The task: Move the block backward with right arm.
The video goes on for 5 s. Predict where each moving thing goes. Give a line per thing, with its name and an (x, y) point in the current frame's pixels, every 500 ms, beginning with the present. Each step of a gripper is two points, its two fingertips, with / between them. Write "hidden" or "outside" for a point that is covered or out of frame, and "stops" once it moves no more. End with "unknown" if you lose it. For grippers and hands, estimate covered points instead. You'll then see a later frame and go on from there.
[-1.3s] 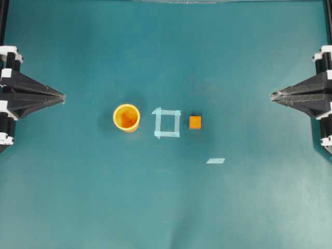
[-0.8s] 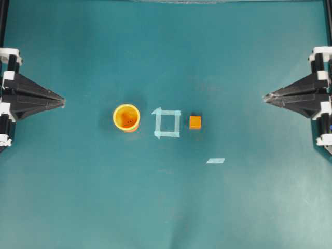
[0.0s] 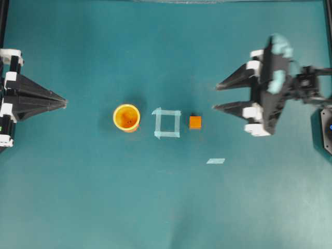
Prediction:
orange block: (195, 122) (195, 122) (195, 122) (195, 124) (198, 113) (202, 88) (209, 34) hidden hidden hidden hidden
robot's right gripper: (216, 114)/(219, 80) (195, 127)/(196, 97) (192, 138)/(193, 109) (192, 137)/(193, 112) (195, 129)/(197, 104) (194, 104)/(198, 78) (200, 32)/(212, 8) outside stops

